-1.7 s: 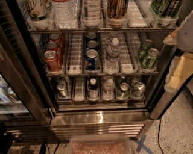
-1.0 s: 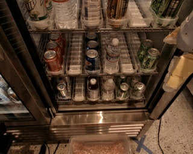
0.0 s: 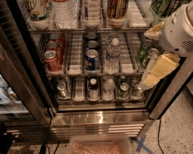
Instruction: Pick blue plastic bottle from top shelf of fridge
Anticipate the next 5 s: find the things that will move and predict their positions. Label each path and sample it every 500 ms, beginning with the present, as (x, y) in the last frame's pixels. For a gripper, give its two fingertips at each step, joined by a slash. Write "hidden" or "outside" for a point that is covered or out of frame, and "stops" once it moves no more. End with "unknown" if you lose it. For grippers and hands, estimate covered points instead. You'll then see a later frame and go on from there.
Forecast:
robot gripper with yellow fingers: (142, 87)/(144, 35) (122, 86)/(130, 35) (107, 83)/(121, 32) (96, 80)/(114, 28) (85, 76)/(108, 25) (73, 54)/(108, 6) (73, 39)/(114, 0) (74, 31)/(117, 0) (74, 30)/(118, 0) (79, 28)/(122, 0) (84, 22)/(123, 0)

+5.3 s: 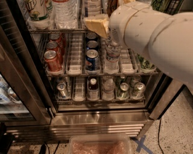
robot gripper with yellow fingers: (84, 20)/(123, 0) (82, 22)/(119, 0) (78, 20)/(113, 0) (76, 17)/(110, 0) (77, 14)/(110, 0) (78, 12)/(109, 0) (78, 12)/(108, 0) (78, 11)/(104, 0) (79, 9)/(102, 0) stops

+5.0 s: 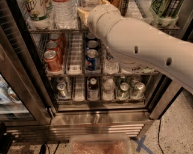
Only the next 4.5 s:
blue and white plastic tea bottle: (90, 9) (88, 5) (87, 2) (95, 1) (100, 1) (101, 4) (99, 8) (96, 18) (96, 21) (95, 23)
robot gripper with yellow fingers: (78, 8)/(100, 0) (75, 3)/(97, 0) (76, 0)/(98, 0) (85, 0)/(107, 0) (89, 0)/(113, 0) (89, 1)/(115, 0) (86, 2)/(113, 0) (83, 20)/(110, 14) (82, 24)/(110, 18) (82, 27)/(109, 21)

